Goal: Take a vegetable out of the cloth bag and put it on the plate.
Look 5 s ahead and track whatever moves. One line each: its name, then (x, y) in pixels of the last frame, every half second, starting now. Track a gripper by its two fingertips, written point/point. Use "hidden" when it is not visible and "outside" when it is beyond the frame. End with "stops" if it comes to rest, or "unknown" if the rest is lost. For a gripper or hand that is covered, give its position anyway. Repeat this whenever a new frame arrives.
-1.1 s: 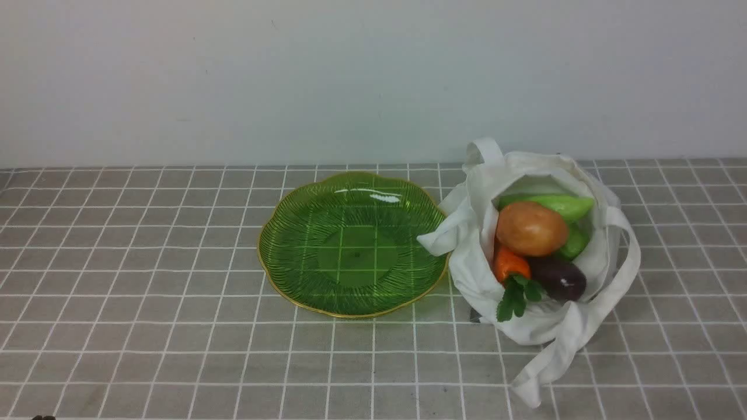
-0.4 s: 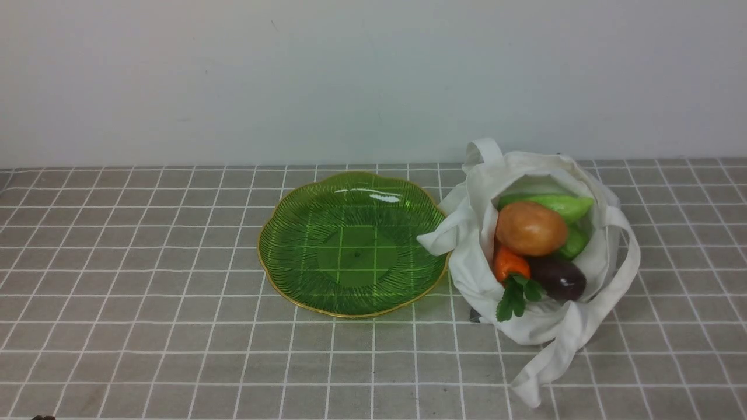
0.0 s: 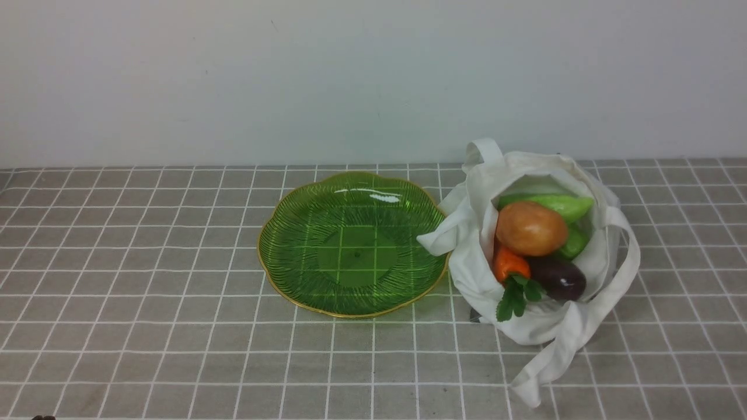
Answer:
brown potato: (532, 229) (532, 229) (532, 229) (532, 229) (532, 229) (532, 229) (532, 229) (551, 212) (534, 185) (376, 219) (363, 240)
robot's right gripper: outside outside outside outside (724, 248)/(724, 248) (563, 232)/(583, 232) (517, 240)/(571, 225) (528, 238)/(572, 225) (500, 181)/(550, 172) (356, 243)/(395, 229) (345, 250)/(392, 227)

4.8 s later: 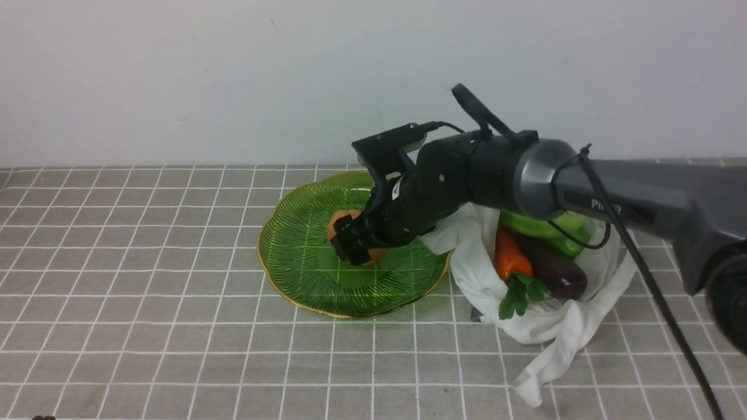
brown potato: (358, 237) (372, 245) (378, 249) stops
robot's right gripper: (343, 251)/(385, 232) (360, 118)/(405, 93) outside outside outside outside outside outside stops

